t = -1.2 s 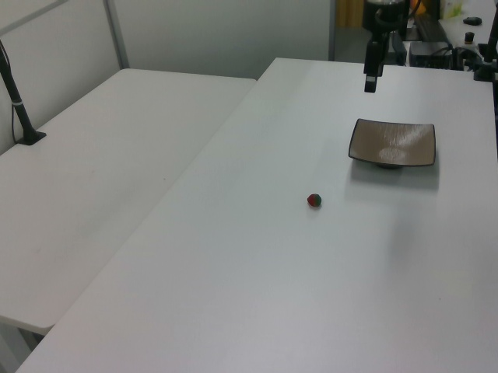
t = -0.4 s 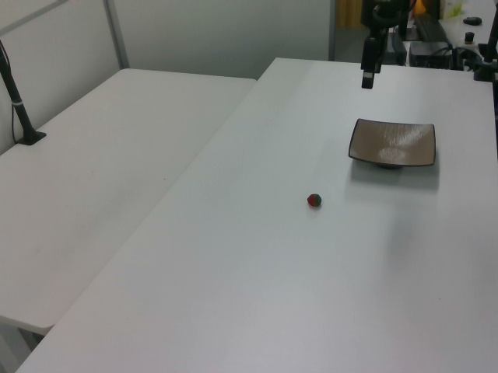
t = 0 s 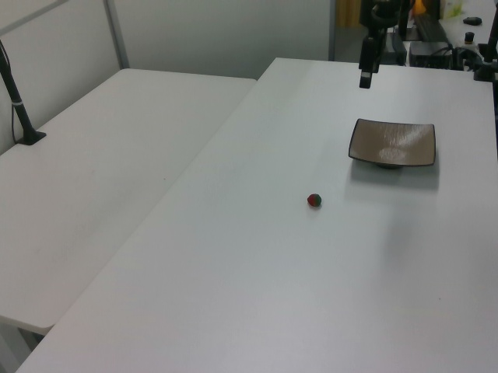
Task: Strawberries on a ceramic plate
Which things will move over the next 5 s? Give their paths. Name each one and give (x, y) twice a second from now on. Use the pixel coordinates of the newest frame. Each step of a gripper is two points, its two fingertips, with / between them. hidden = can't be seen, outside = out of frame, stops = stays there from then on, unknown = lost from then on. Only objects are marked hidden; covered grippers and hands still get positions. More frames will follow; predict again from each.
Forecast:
red strawberry: (314, 200) (314, 200) (314, 200) (314, 200) (314, 200) (314, 200) (314, 200) (314, 200) (315, 200) (311, 185) (320, 151)
gripper: (372, 74)/(364, 88) (363, 71)/(349, 82) (350, 89)/(334, 100) (338, 120)/(324, 136) (326, 145)/(313, 163) (323, 163)/(311, 183) (322, 174)/(312, 195) (321, 185)/(312, 206) (317, 196)/(312, 207) (313, 189)/(309, 196) (320, 149)/(315, 156)

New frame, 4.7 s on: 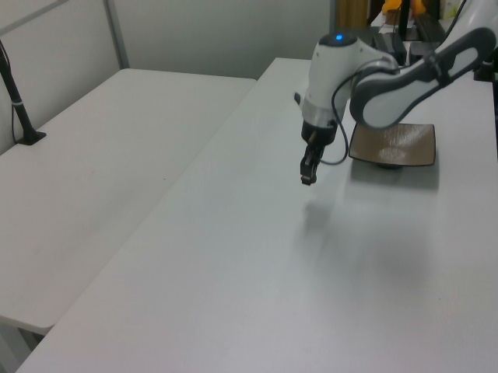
red strawberry: (309, 179) (326, 133) (354, 114) (378, 103) (387, 117) (387, 137) (388, 148) (388, 153) stops
gripper: (310, 178)/(307, 185) (328, 132)/(323, 138) (357, 109)/(355, 115) (378, 100)/(380, 105) (388, 115)/(391, 119) (385, 139)/(387, 144) (389, 147)/(391, 152) (381, 135)/(387, 149) (372, 83)/(369, 96) (382, 55)/(376, 68) (369, 51)/(362, 64)

